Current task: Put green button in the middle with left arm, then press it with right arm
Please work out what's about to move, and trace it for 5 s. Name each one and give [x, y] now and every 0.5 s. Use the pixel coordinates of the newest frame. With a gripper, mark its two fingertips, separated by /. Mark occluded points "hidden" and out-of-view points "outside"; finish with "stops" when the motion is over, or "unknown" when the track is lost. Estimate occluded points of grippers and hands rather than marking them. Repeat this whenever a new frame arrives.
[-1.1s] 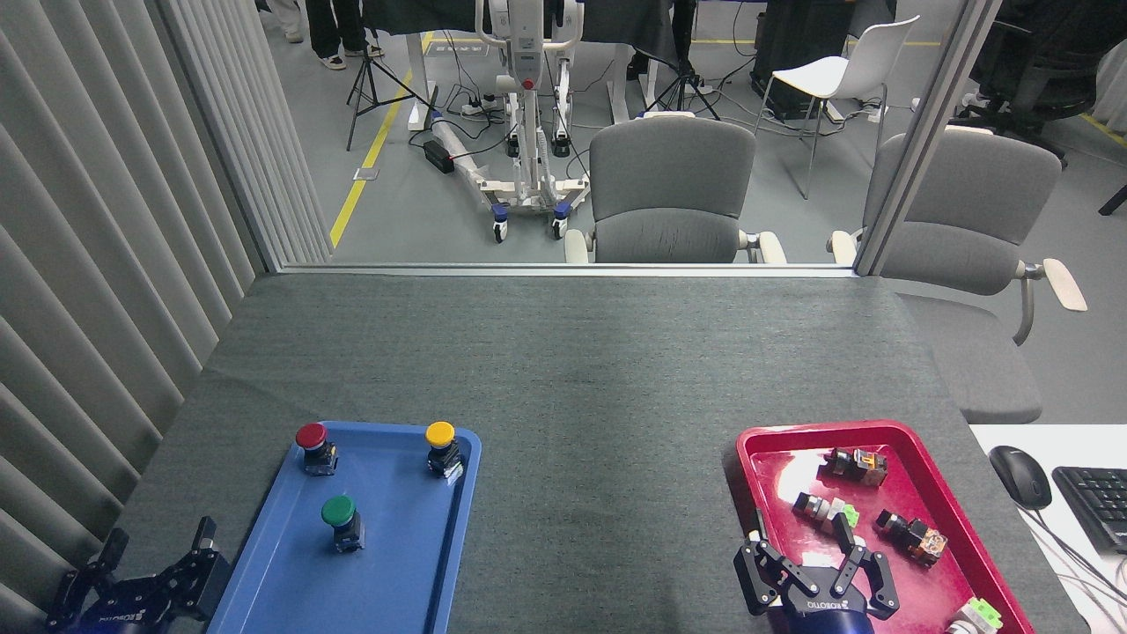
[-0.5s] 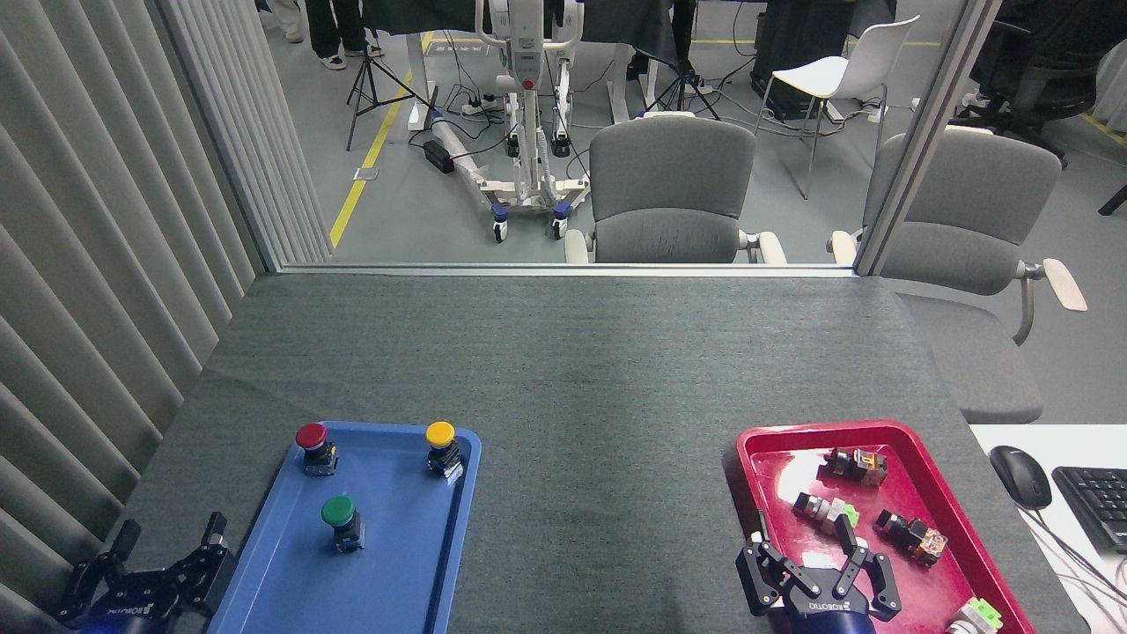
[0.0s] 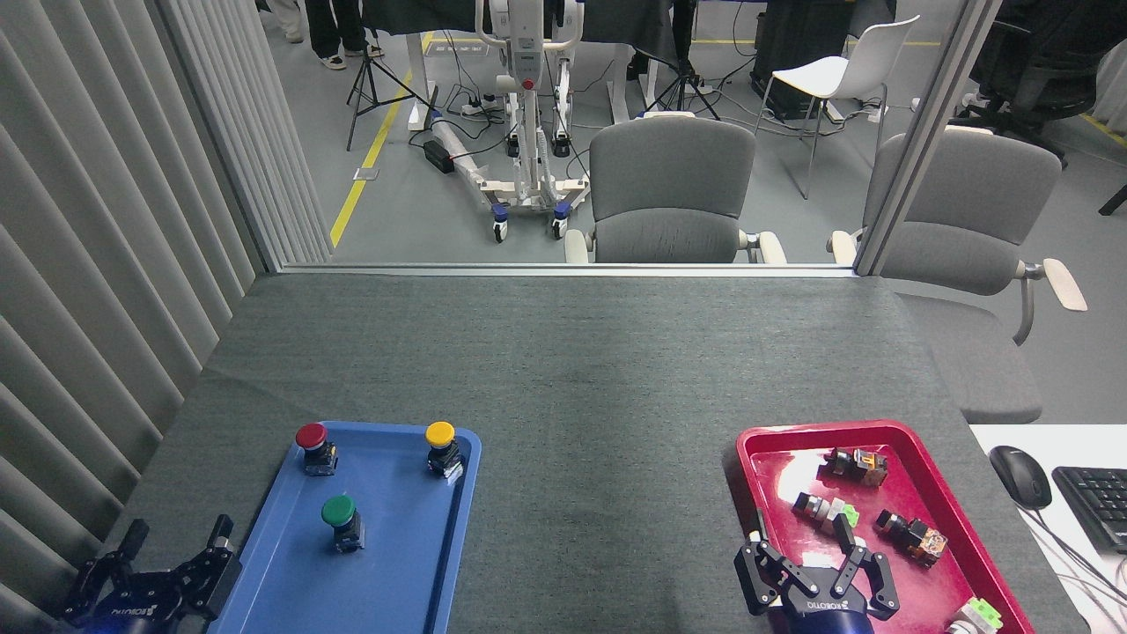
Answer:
green push button: [343, 523] [343, 523] [343, 523] [343, 523] [343, 523] [342, 521] [378, 516] [506, 503] [587, 514] [618, 541] [629, 553]
robot's left gripper: [142, 514]/[220, 510] [151, 515]/[228, 511] [237, 516]/[308, 517] [305, 531]/[377, 535] [311, 524]/[381, 527] [323, 512]/[357, 511] [366, 512]/[369, 513] [527, 486]/[528, 487] [599, 503]/[601, 505] [596, 515]/[648, 560] [590, 504]/[644, 549]

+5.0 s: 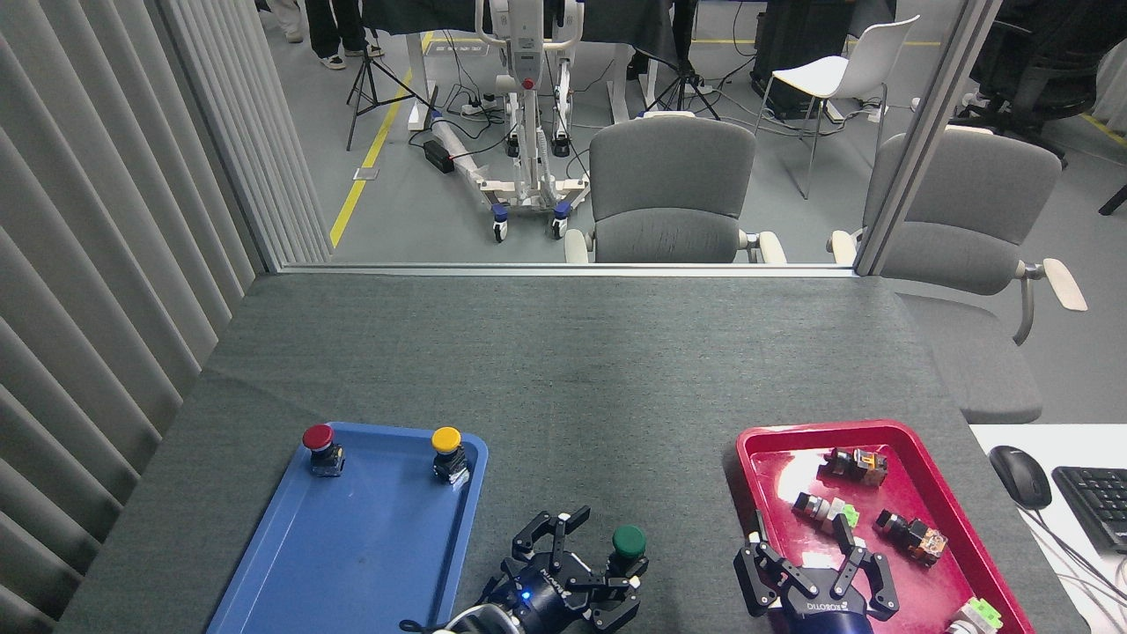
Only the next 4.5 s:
robot's left gripper: [590, 504]/[644, 549] [489, 494]/[548, 529] [325, 491]/[396, 500] [297, 493]/[370, 495] [292, 492]/[365, 490] [292, 491]/[364, 489] [292, 492]/[364, 490] [291, 492]/[363, 489] [269, 490]/[341, 487] [238, 494]/[311, 494]
robot's right gripper: [834, 513]/[757, 511] [815, 510]/[739, 512] [765, 501]/[717, 506] [657, 494]/[653, 495] [634, 515]/[631, 516] [630, 531]/[624, 533] [698, 500]/[625, 512] [760, 502]/[684, 502] [830, 527]/[751, 520] [815, 527]/[738, 523]

